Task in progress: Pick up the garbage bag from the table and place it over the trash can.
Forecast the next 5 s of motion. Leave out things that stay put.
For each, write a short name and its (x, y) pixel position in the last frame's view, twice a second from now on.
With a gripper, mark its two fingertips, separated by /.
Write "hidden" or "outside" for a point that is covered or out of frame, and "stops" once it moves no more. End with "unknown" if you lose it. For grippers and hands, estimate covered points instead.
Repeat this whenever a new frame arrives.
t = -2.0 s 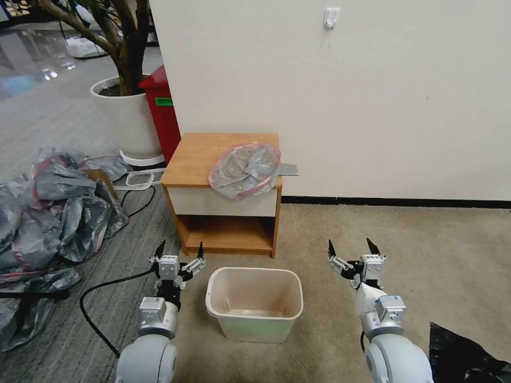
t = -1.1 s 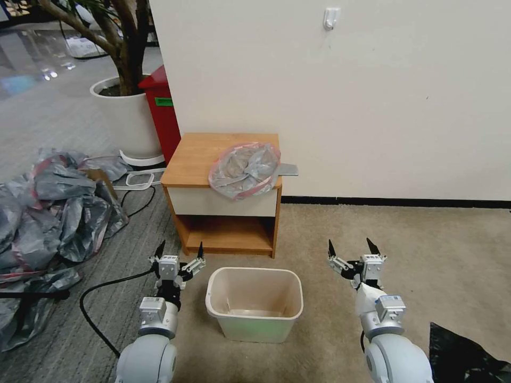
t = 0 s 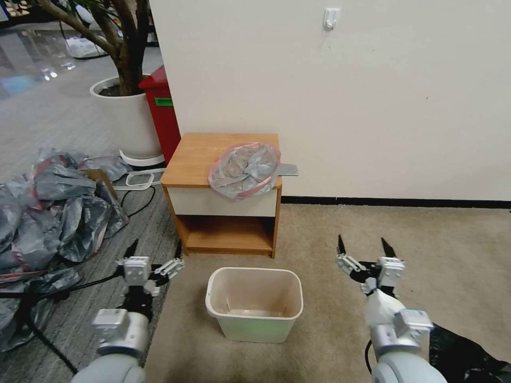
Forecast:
gray garbage bag with red drawstring: (246, 170) (246, 170) (246, 170) (246, 170) (246, 170) (244, 174) (239, 184) (235, 194) (231, 231) (227, 274) (227, 300)
robot's left gripper: (139, 240)/(181, 240) (120, 246)/(168, 246) (120, 248)/(167, 248) (107, 250)/(155, 248) (95, 251)/(146, 248) (89, 251)/(140, 247) (88, 250)/(140, 246) (85, 252)/(137, 249) (91, 249)/(142, 247) (99, 248)/(149, 247) (102, 249)/(152, 248)
robot's right gripper: (381, 240)/(339, 237) (391, 246)/(347, 239) (369, 232)/(336, 222) (321, 198)/(315, 176) (299, 192)/(294, 170) (289, 175)/(286, 162) (289, 166)/(289, 166) (286, 179)/(286, 179) (255, 224)/(255, 224) (271, 262)/(271, 262) (280, 279)/(275, 273)

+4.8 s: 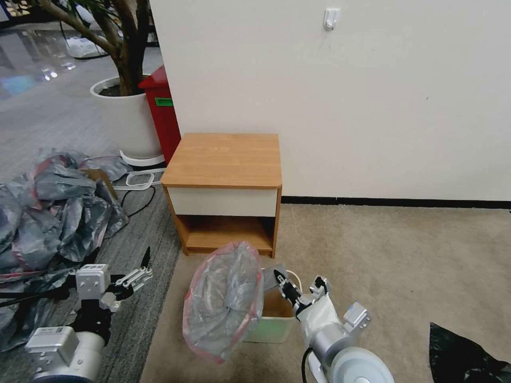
gray garbage bag with red drawstring: (225, 300) (230, 300) (232, 300) (232, 300) (233, 300) (233, 300) (234, 299) (236, 297) (238, 296) stops
robot's left gripper: (100, 248)/(150, 247) (109, 251)/(158, 251) (130, 246)/(176, 250) (150, 245)/(194, 251) (183, 263)/(220, 269) (202, 272)/(234, 279) (204, 277)/(230, 282) (200, 271)/(225, 275) (206, 274)/(226, 278) (212, 278)/(229, 280) (208, 281)/(226, 283)
robot's right gripper: (276, 274)/(275, 273) (294, 284)/(283, 271) (310, 286)/(292, 264) (317, 275)/(300, 251) (330, 275)/(313, 251) (335, 277)/(317, 252) (338, 278)/(320, 254) (338, 280)/(320, 256) stops

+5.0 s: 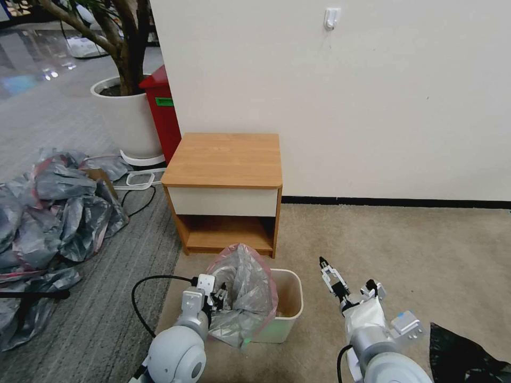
gray garbage bag with red drawstring: (241, 295) (243, 294) (242, 285) (238, 272) (238, 271) (238, 270) (241, 265) (248, 260) (251, 259) (247, 257) (246, 255)
cream plastic trash can: (255, 304) (257, 303) (256, 290) (253, 272) (254, 270) (255, 268) (256, 269) (256, 269) (251, 262) (245, 255) (244, 253)
robot's left gripper: (208, 281)/(226, 283) (214, 282)/(225, 283) (216, 261)/(218, 261) (213, 246)/(216, 246) (214, 245)/(216, 245) (213, 245)/(216, 245) (215, 247)/(217, 248) (218, 250)/(220, 250) (208, 241)/(210, 241) (204, 240)/(205, 240) (202, 241)/(204, 240)
robot's right gripper: (339, 284)/(321, 259) (341, 283)/(323, 258) (327, 265)/(304, 247) (293, 251)/(263, 249) (283, 258)/(263, 256) (273, 253)/(269, 253) (275, 246)/(275, 246) (294, 222)/(294, 222) (312, 238)/(312, 238) (309, 238)/(305, 238) (309, 251)/(290, 245)

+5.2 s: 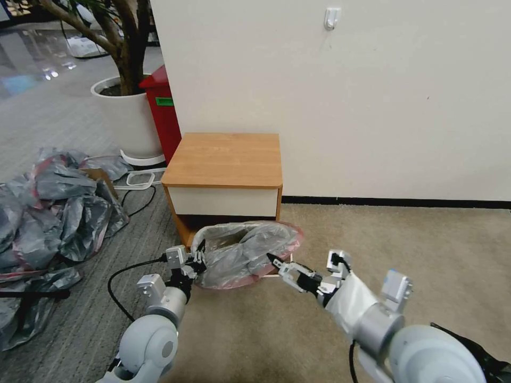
gray garbage bag with red drawstring: (246, 254) (247, 252) (249, 250) (252, 248) (255, 247) (255, 247) (257, 246) (255, 245) stops
cream plastic trash can: (244, 252) (245, 251) (246, 249) (249, 248) (252, 248) (254, 248) (256, 248) (252, 243) (248, 239) (248, 241) (251, 243)
robot's left gripper: (203, 240)/(205, 239) (201, 237)/(203, 237) (205, 235)/(207, 235) (209, 233)/(211, 233) (213, 236)/(215, 235) (215, 238)/(217, 238) (217, 238)/(219, 237) (212, 234)/(214, 234) (208, 231)/(210, 230) (208, 233)/(210, 233) (211, 235)/(212, 234)
robot's right gripper: (293, 264)/(269, 256) (282, 266)/(253, 261) (277, 264)/(248, 259) (280, 261)/(251, 255) (269, 253)/(246, 248) (259, 251)/(252, 250) (258, 250)/(258, 250) (258, 266)/(258, 265) (274, 272)/(274, 272) (292, 251)/(281, 248) (322, 221)/(302, 208)

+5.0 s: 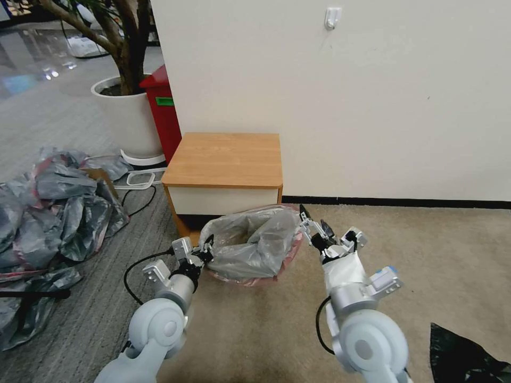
robot's right gripper: (322, 221)/(302, 208) (314, 226)/(298, 208) (307, 219)/(301, 212) (305, 214)/(304, 214) (312, 213)/(312, 213) (306, 231)/(306, 231) (299, 227)/(299, 227) (299, 234)/(299, 234) (300, 233)/(300, 233) (302, 240)/(297, 237) (330, 223)/(314, 214)

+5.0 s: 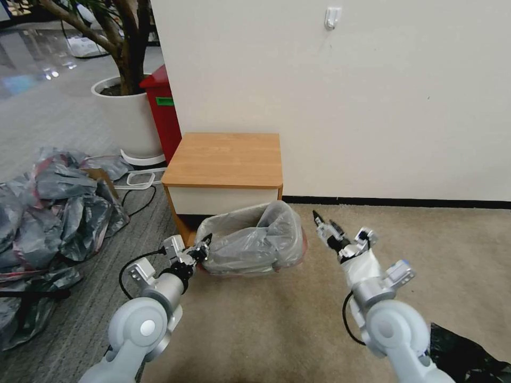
gray garbage bag with red drawstring: (252, 240) (250, 250) (249, 247) (251, 243) (256, 246) (259, 245) (261, 246) (262, 248) stops
cream plastic trash can: (249, 240) (249, 250) (249, 247) (251, 243) (256, 247) (259, 246) (261, 247) (262, 249) stops
robot's left gripper: (210, 235)/(212, 234) (211, 233)/(213, 233) (210, 223)/(212, 223) (211, 218)/(213, 219) (217, 221)/(219, 221) (218, 220)/(220, 220) (221, 219)/(223, 220) (223, 220)/(225, 220) (224, 223)/(226, 223) stops
robot's right gripper: (330, 223)/(314, 214) (288, 196)/(263, 204) (247, 231)/(240, 238) (244, 243)/(244, 243) (247, 239)/(247, 239) (253, 236)/(253, 236) (250, 238)/(250, 238) (242, 248)/(242, 248) (241, 246)/(241, 246) (242, 246)/(242, 246) (245, 247)/(245, 247)

